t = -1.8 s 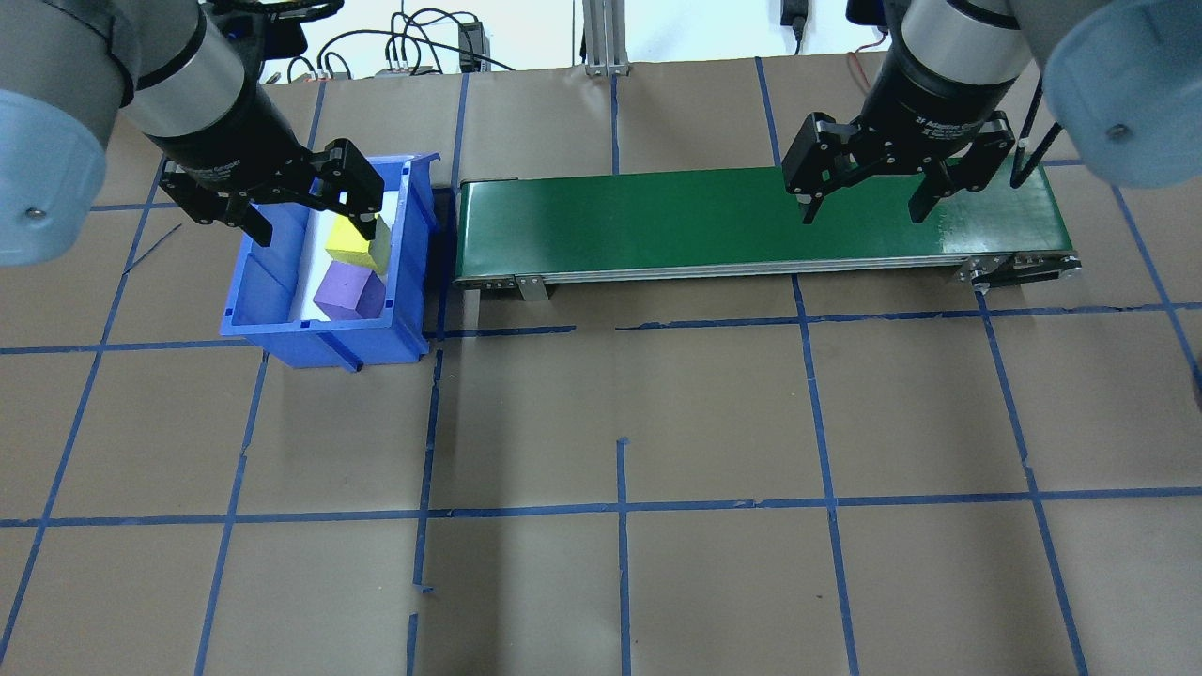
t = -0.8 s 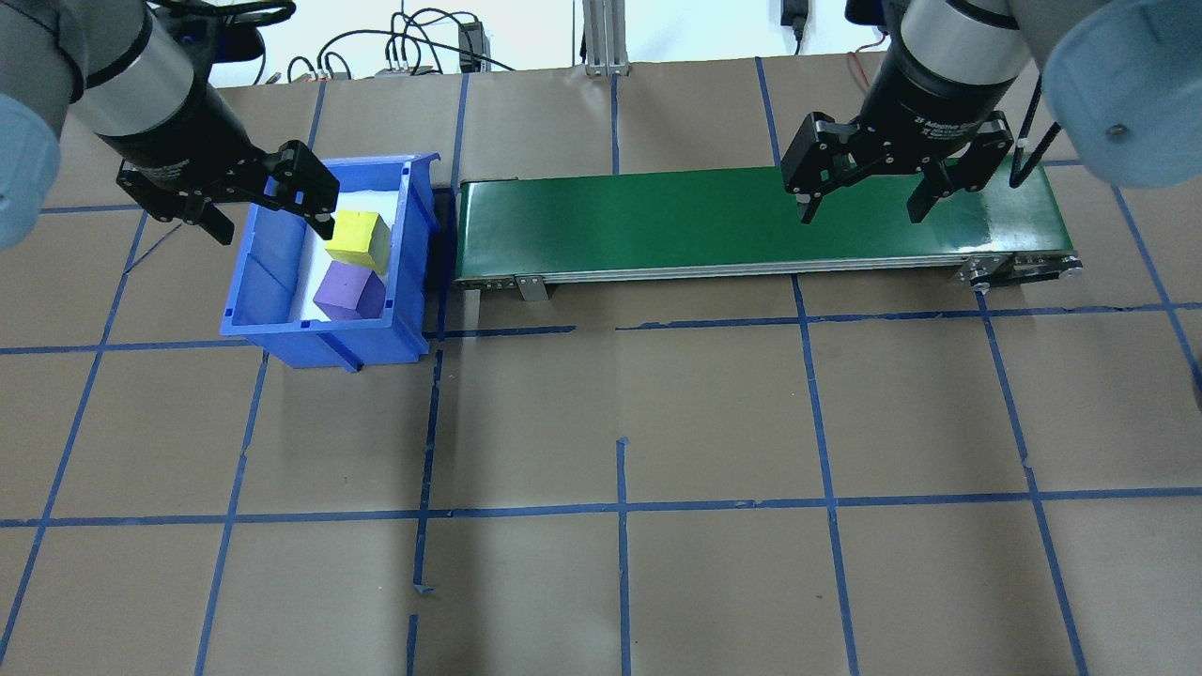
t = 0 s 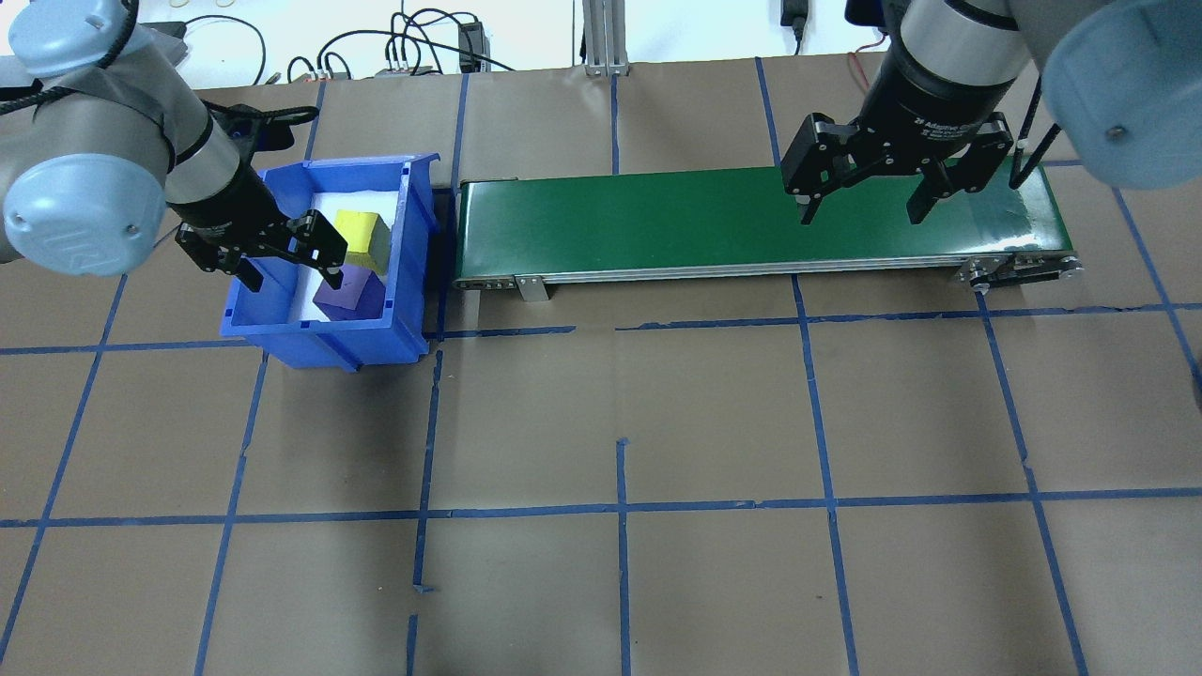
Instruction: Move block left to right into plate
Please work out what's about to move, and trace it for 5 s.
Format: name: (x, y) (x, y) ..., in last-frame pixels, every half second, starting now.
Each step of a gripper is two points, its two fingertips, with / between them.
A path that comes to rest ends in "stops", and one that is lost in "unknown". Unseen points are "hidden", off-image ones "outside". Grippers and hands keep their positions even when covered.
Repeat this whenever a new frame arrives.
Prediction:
purple block: (349, 293) (349, 293) (349, 293) (348, 294) (339, 277) (345, 244) (438, 250) (518, 242) (513, 197) stops
robot's left gripper: (260, 285)/(335, 282) (288, 289)/(357, 286) (305, 292)/(371, 289) (322, 295)/(376, 292) (339, 286)/(365, 285) (322, 235)/(354, 235) (439, 258)/(472, 254) (514, 220)/(546, 217) (504, 192)/(533, 190) (461, 195)/(528, 193) (416, 177)/(485, 172)

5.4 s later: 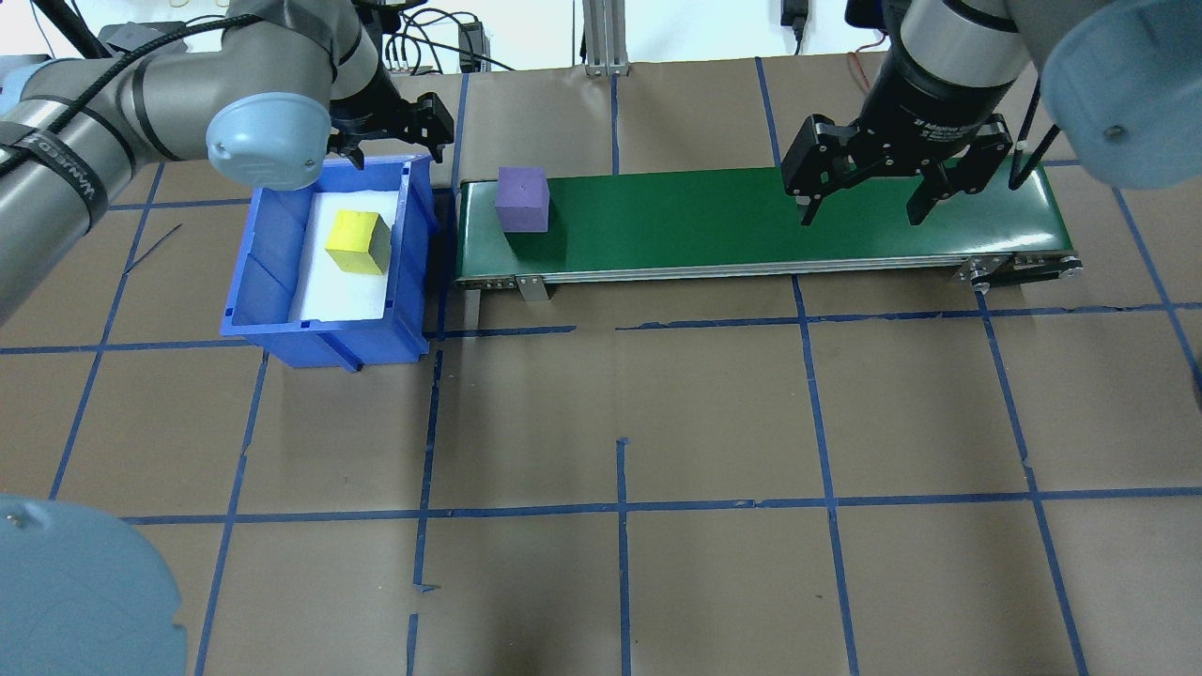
purple block: (522, 199) (545, 197) (569, 197) (592, 197) (617, 195) (641, 195) (667, 193) (691, 192) (716, 192) (741, 190) (765, 190)
yellow block: (357, 242) (357, 242) (357, 242) (357, 242) (357, 243) (354, 226) (370, 185) (431, 173) (480, 186) (502, 205) (523, 212)
robot's left gripper: (362, 162)/(435, 156) (278, 170)/(349, 171) (286, 193)/(352, 194) (309, 217)/(372, 216) (330, 239)/(381, 237) (354, 232)/(368, 231) (347, 166)/(364, 166) (418, 168)/(436, 167) (469, 180)/(499, 176) (457, 196)/(521, 184) (412, 181)/(484, 171)
robot's right gripper: (806, 216)/(907, 216) (806, 216)/(907, 216) (808, 217)/(908, 217) (812, 210)/(912, 211) (817, 211)/(917, 213) (816, 212)/(916, 213) (841, 199)/(942, 202) (936, 161)/(1031, 169) (943, 168)/(1021, 178) (922, 162)/(989, 170) (910, 153)/(967, 170)

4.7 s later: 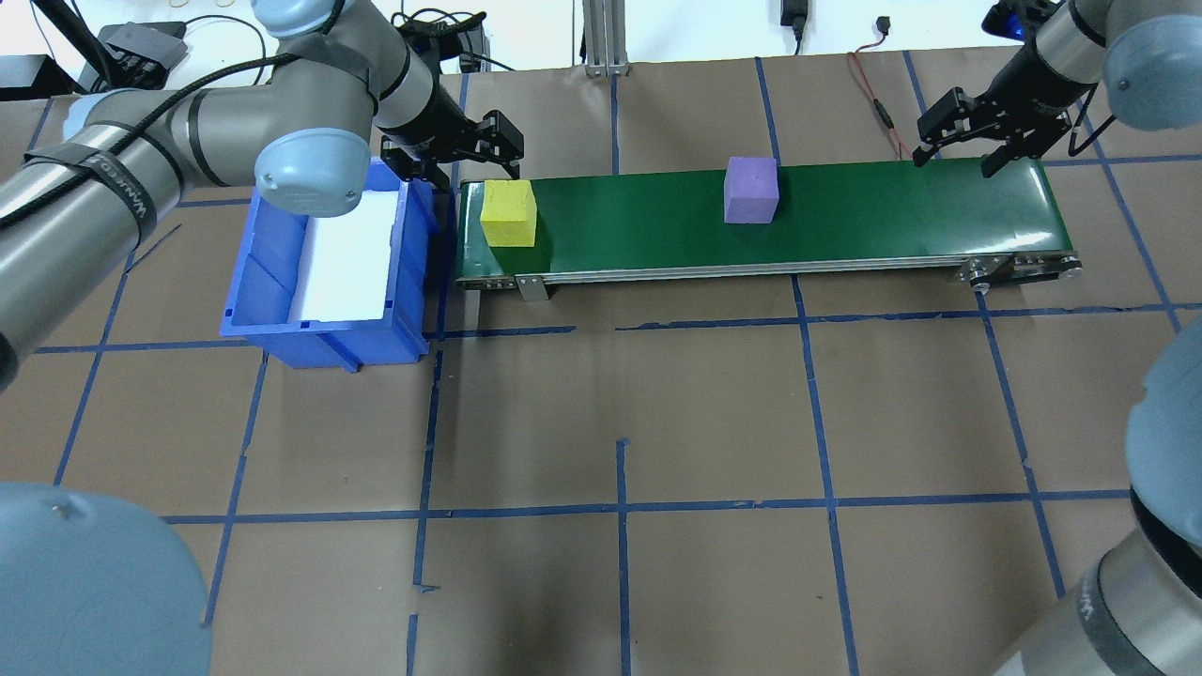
purple block: (751, 190) (774, 189) (801, 187) (827, 186) (853, 185) (880, 183) (907, 182) (933, 181) (958, 181) (1027, 184) hidden
yellow block: (509, 212) (532, 212) (558, 211) (584, 209) (609, 208) (635, 207) (661, 206) (687, 205) (712, 203) (737, 203) (764, 201)
robot's left gripper: (449, 187)/(515, 174) (369, 188)/(447, 181) (223, 241)/(320, 237) (222, 259)/(320, 251) (224, 252)/(321, 243) (207, 246)/(306, 239) (194, 241)/(295, 236) (196, 241)/(297, 237) stops
robot's right gripper: (917, 160)/(981, 171) (907, 150)/(961, 170) (910, 155)/(963, 175) (911, 157)/(966, 175) (912, 156)/(967, 174) (911, 159)/(965, 178) (909, 157)/(964, 177) (909, 154)/(963, 175) (935, 181)/(958, 187) (997, 189)/(1015, 190) (1196, 252)/outside

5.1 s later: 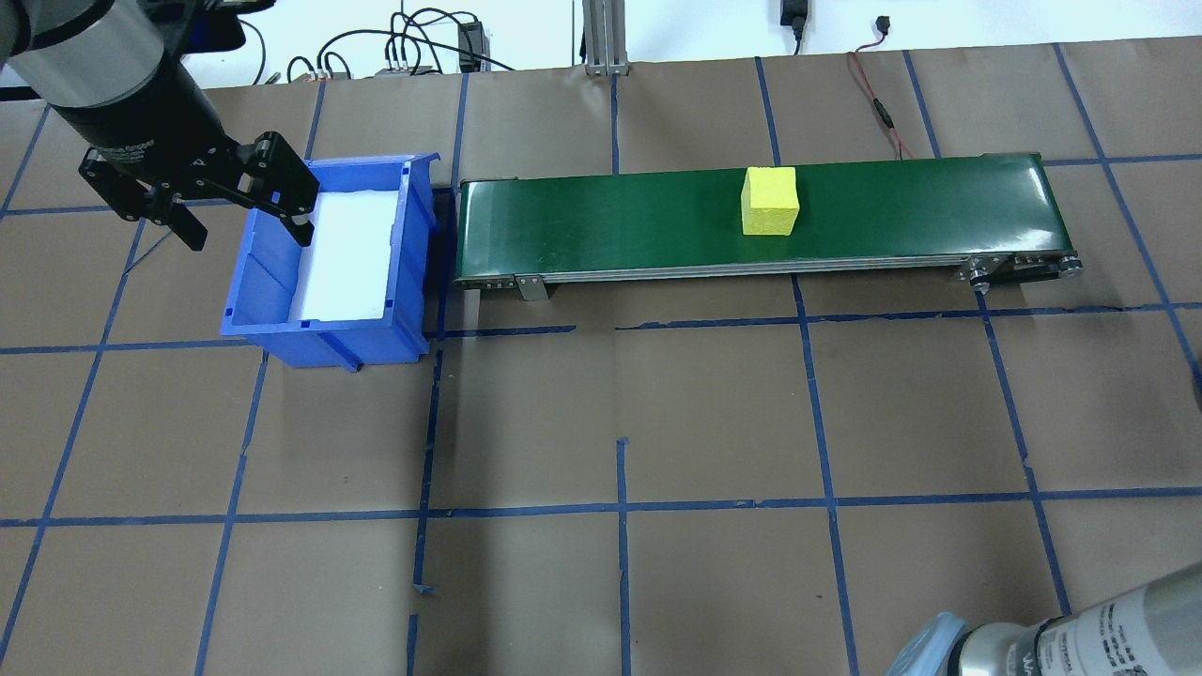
yellow block: (770, 201) (794, 199) (821, 199) (845, 197) (870, 197) (895, 196) (920, 195) (952, 198) (1058, 203) hidden hidden
robot's right gripper: outside outside outside outside (998, 191)/(1063, 210) (904, 167)/(965, 192) (890, 173)/(944, 200) (924, 203)/(950, 211) (1035, 217)/(1066, 216) outside outside

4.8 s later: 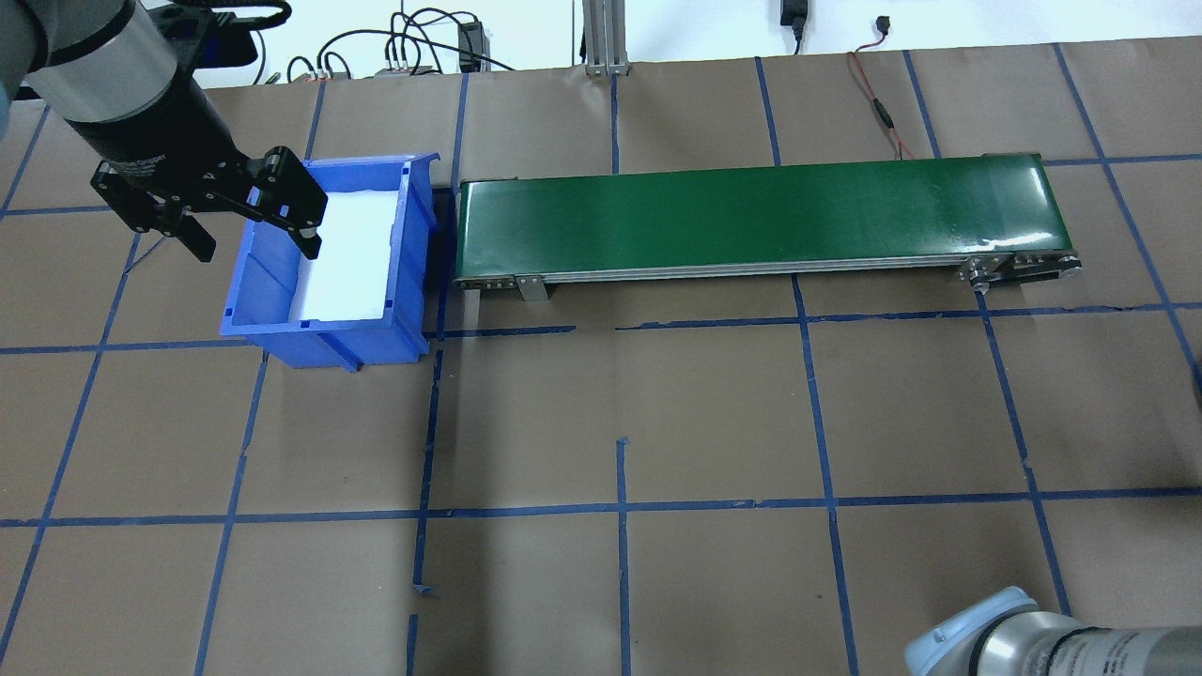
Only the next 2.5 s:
robot's right gripper: outside outside outside (1154, 393)/outside (952, 267)/(1043, 269) (783, 252)/(879, 244)

